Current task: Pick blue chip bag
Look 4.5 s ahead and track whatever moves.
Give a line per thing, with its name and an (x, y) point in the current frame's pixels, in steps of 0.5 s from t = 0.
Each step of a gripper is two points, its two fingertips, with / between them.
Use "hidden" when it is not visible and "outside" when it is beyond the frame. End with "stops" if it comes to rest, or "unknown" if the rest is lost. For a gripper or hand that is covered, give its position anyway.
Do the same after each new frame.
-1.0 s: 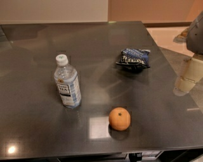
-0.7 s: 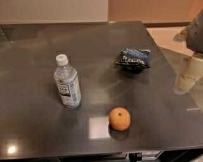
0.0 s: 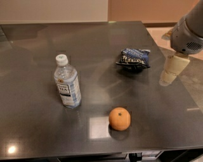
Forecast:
blue chip bag: (134, 59) (134, 59) (134, 59) (134, 59) (133, 59) (133, 59) (133, 57) (135, 53) (139, 47) (146, 35)
robot gripper: (163, 84)/(163, 37) (153, 79)/(154, 39) (146, 77)/(148, 41) (141, 77)/(143, 46) (138, 71)/(139, 53) (137, 63)/(138, 57) (138, 57)/(139, 51) (142, 47)/(142, 42) (147, 37)/(148, 32) (157, 23)/(157, 17)

